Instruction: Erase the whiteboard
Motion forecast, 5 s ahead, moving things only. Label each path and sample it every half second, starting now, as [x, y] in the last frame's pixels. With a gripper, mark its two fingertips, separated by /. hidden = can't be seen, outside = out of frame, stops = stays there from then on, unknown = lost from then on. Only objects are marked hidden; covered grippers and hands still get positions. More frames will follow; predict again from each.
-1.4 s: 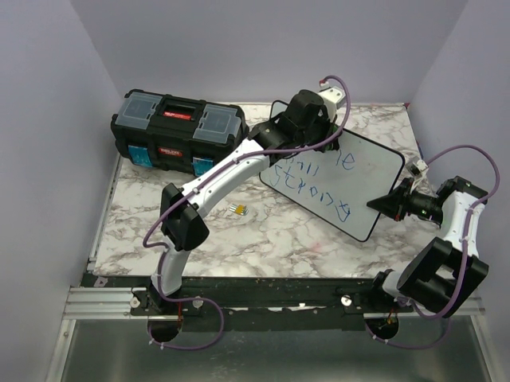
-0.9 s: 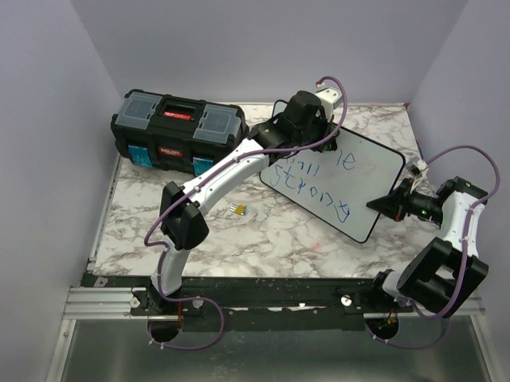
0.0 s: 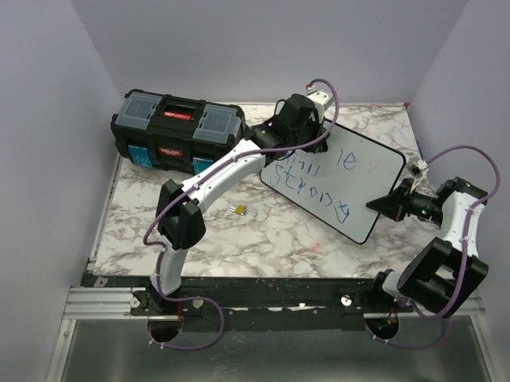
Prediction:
green and black eraser: [318, 146] [323, 146] [329, 146] [333, 152] [336, 162] [336, 162] [336, 167] [336, 168] [336, 166] [336, 167] [335, 170]
robot's left gripper: [319, 140]/[319, 140] [331, 150]/[331, 151] [331, 145]/[331, 145] [335, 153]/[335, 153] [335, 158]/[335, 158] [335, 162]/[335, 162] [332, 162]/[333, 162] [335, 167]/[335, 167] [333, 164]/[333, 164] [336, 167]/[337, 167] [333, 170]/[333, 170]

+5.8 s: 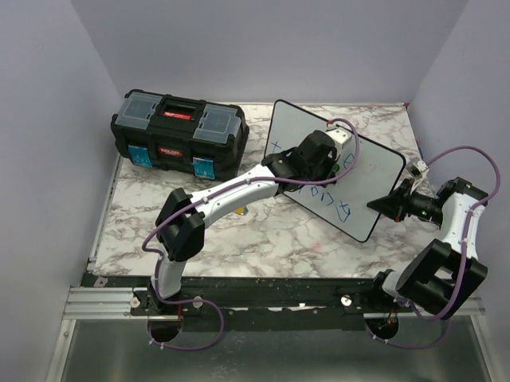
green and black eraser: [331, 174] [351, 161] [347, 163] [347, 162] [344, 157] [345, 156] [347, 156] [348, 158] [349, 165] [353, 171] [356, 176]
robot's left gripper: [329, 174]/[330, 174] [347, 159]/[347, 159] [343, 160]/[343, 160] [344, 160]/[344, 160] [338, 151]/[338, 151] [345, 158]/[345, 158] [343, 153]/[343, 153] [346, 157]/[346, 157] [348, 166]/[349, 166] [344, 151]/[344, 151] [354, 176]/[354, 176]

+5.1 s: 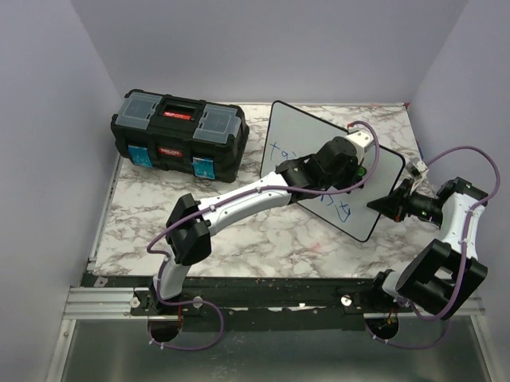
whiteboard with blue writing: [328, 169] [328, 169] [328, 169] [328, 169] [327, 169] [327, 169] [328, 169] [329, 167] [331, 164] [332, 160] [334, 157]
green and black eraser: [357, 177] [352, 173] [346, 169] [341, 165] [351, 171] [354, 171] [351, 169] [336, 172] [327, 162] [324, 159] [321, 157]
robot's left gripper: [354, 176]/[354, 176] [342, 160]/[342, 160] [351, 169]/[351, 169] [343, 162]/[343, 163] [356, 182]/[356, 182] [342, 147]/[342, 147] [356, 178]/[356, 178] [334, 168]/[334, 168] [342, 168]/[342, 168] [331, 172]/[331, 172] [312, 159]/[312, 159]
robot's right gripper: [368, 203]/[369, 202] [368, 203]/[369, 202] [368, 203]/[369, 202] [368, 203]/[369, 202] [368, 203]/[369, 202] [368, 203]/[368, 202] [368, 203]/[368, 203] [369, 201]/[369, 201] [369, 201]/[369, 201] [368, 201]/[368, 201] [375, 182]/[375, 182]

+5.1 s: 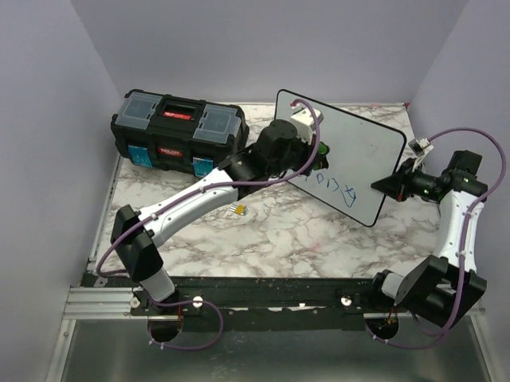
whiteboard with blue writing: [334, 156] [327, 162] stops
green and black eraser: [320, 156] [351, 158] [375, 166] [359, 148] [364, 155] [381, 172] [354, 151] [342, 134] [372, 152] [340, 163] [288, 168]
robot's left gripper: [319, 156]/[319, 157] [352, 154]/[352, 154] [372, 164]/[372, 164] [346, 140]/[346, 141] [354, 149]/[354, 149] [378, 173]/[379, 173] [336, 136]/[336, 136] [334, 137]/[335, 137] [371, 148]/[371, 149] [331, 168]/[331, 168] [268, 169]/[269, 169]
robot's right gripper: [373, 183]/[373, 183] [365, 192]/[365, 192] [364, 192]/[365, 192] [364, 194]/[364, 193] [364, 195]/[364, 194] [363, 194]/[364, 194] [363, 196]/[363, 195] [363, 197]/[363, 196] [362, 197]/[363, 196] [362, 197]/[363, 197] [365, 194]/[365, 193]

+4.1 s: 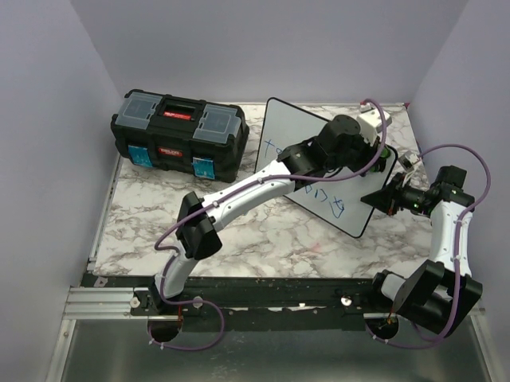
green and black eraser: [381, 160] [329, 164] [277, 169] [267, 161] [268, 150] [269, 144] [267, 149] [264, 153] [263, 150] [260, 161] [259, 167]
robot's left gripper: [376, 157]/[377, 157] [308, 156]/[309, 156] [266, 171]/[267, 171] [263, 157]/[263, 157] [269, 138]/[270, 138] [268, 143]/[268, 144] [262, 162]/[263, 162] [266, 135]/[266, 135] [262, 153]/[262, 153] [264, 144]/[264, 144] [260, 169]/[260, 169]
robot's right gripper: [362, 197]/[363, 197] [363, 196]/[363, 196] [365, 193]/[366, 193] [367, 187]/[368, 187] [367, 185]/[368, 185] [364, 192]/[365, 192] stops

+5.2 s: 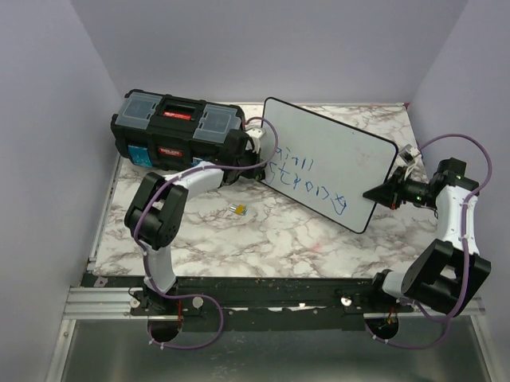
green and black eraser: [259, 169] [260, 169] [264, 153] [263, 163] [270, 143] [274, 140] [276, 147] [278, 157] [282, 151] [282, 155] [287, 151]
robot's left gripper: [260, 169]/[260, 170] [263, 160]/[264, 160] [265, 155]/[265, 156] [262, 172]/[262, 172] [271, 137]/[271, 137] [274, 157]/[275, 157] [277, 152]/[277, 152] [280, 160]/[280, 160] [284, 145]/[284, 146] [281, 163]/[281, 164] [287, 150]/[287, 150]

